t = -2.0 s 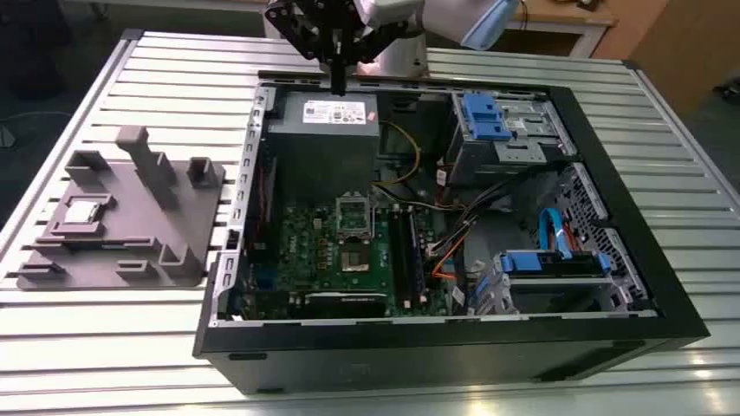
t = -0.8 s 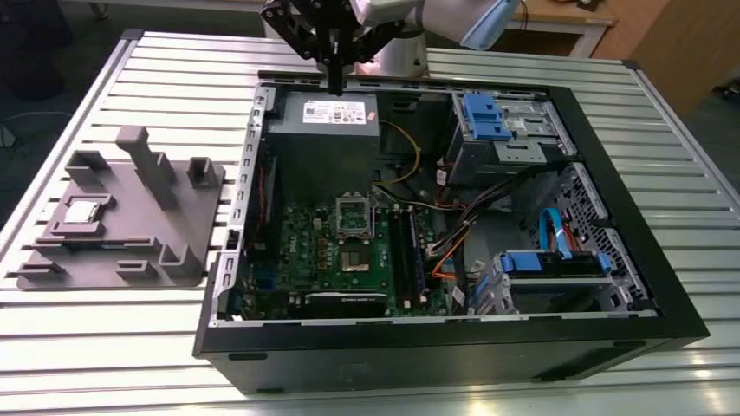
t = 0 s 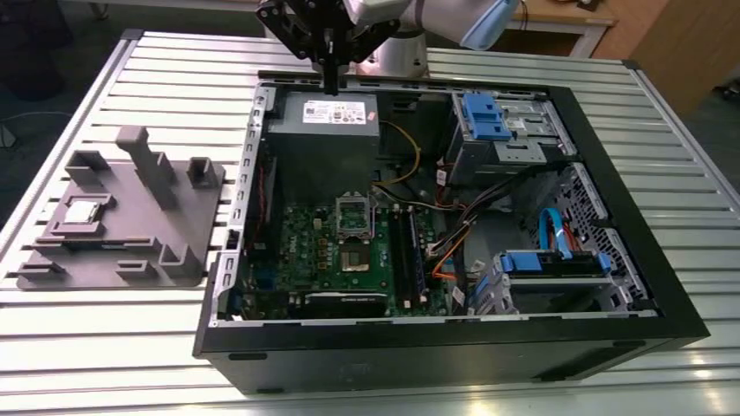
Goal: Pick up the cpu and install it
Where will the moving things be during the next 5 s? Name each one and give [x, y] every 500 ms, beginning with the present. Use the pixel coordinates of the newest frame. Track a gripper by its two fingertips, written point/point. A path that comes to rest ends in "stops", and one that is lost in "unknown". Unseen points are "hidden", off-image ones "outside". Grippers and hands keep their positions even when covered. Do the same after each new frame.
gripper: [333, 94]/[333, 94] [330, 94]/[330, 94] [326, 94]/[326, 94] [320, 94]/[320, 94] [313, 94]/[313, 94] [306, 94]/[306, 94] [298, 94]/[298, 94] [290, 94]/[290, 94] [283, 94]/[282, 94] [274, 94]/[274, 94] [266, 94]/[266, 94]

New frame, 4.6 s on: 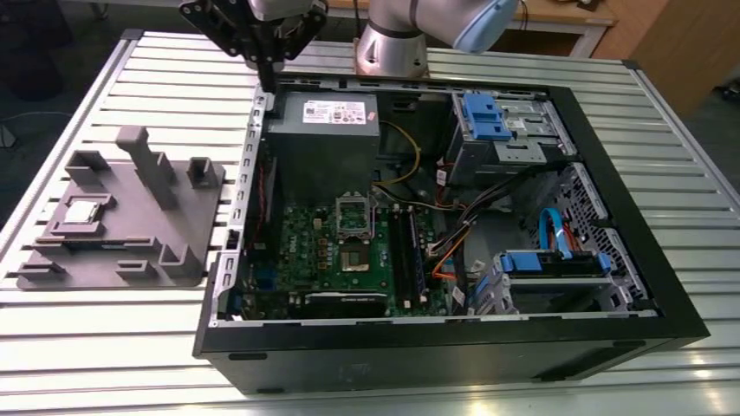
gripper: [273, 94]/[273, 94] [264, 94]/[264, 94] [254, 94]/[254, 94] [243, 95]/[242, 95] [229, 95]/[229, 95] [214, 95]/[214, 95] [199, 96]/[199, 96] [185, 96]/[185, 96] [170, 97]/[170, 97] [155, 97]/[154, 97] [139, 98]/[139, 98]

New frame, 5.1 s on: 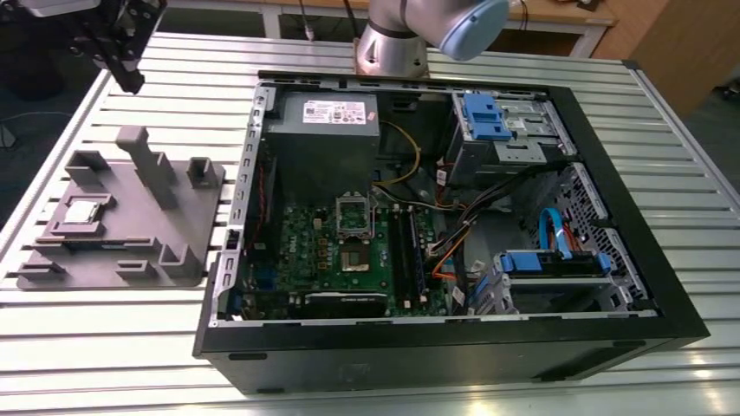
gripper: [136, 99]/[136, 99] [122, 99]/[122, 99] [109, 100]/[109, 100] [95, 102]/[95, 102] [82, 103]/[82, 103] [73, 105]/[73, 105] [65, 108]/[65, 108] [58, 112]/[58, 112] [56, 113]/[55, 113] stops

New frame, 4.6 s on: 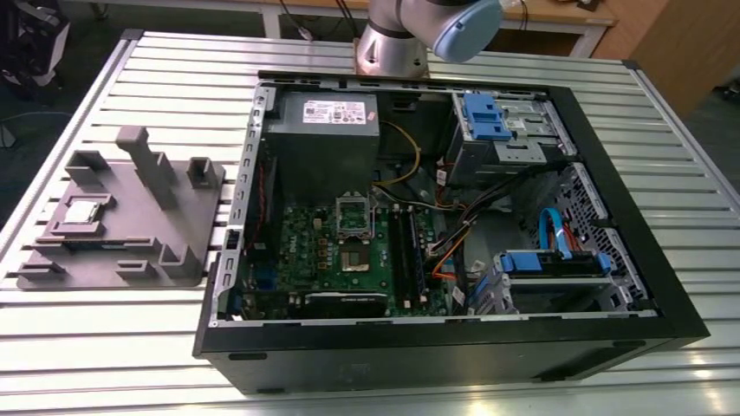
gripper: [56, 115]/[56, 115] [56, 120]/[55, 120] [50, 124]/[50, 124] [45, 129]/[45, 129] [45, 136]/[44, 136] [45, 144]/[45, 144] [48, 150]/[48, 150] [51, 155]/[51, 155] [53, 160]/[53, 160] stops

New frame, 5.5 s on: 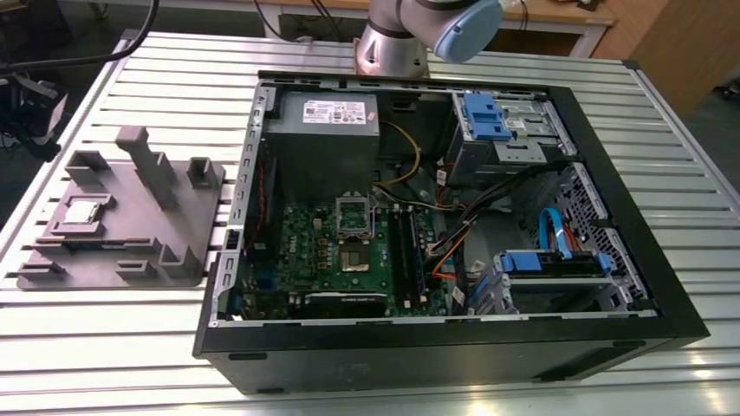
gripper: [54, 169]/[54, 169] [58, 174]/[58, 174] [59, 179]/[58, 179] [59, 185]/[59, 185] [62, 191]/[62, 191] [66, 195]/[66, 195] [64, 198]/[64, 198] [64, 200]/[64, 200] [65, 203]/[64, 203] stops

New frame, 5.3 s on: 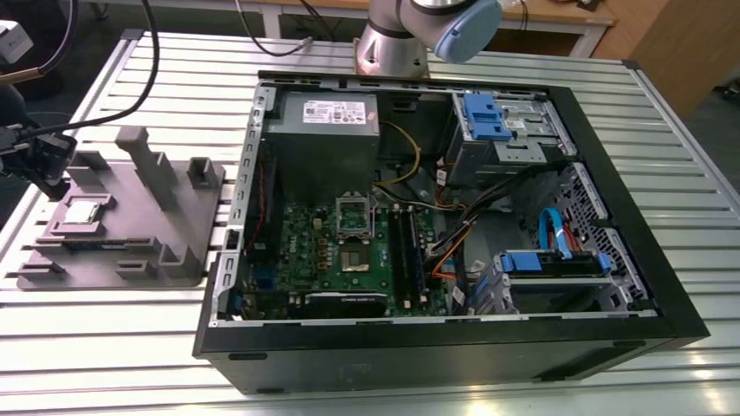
gripper: [66, 207]/[66, 207] [67, 208]/[67, 208] [69, 209]/[69, 209] [69, 209]/[69, 209] [69, 209]/[69, 209] [70, 211]/[70, 211] [73, 214]/[73, 214] [74, 215]/[74, 215] stops

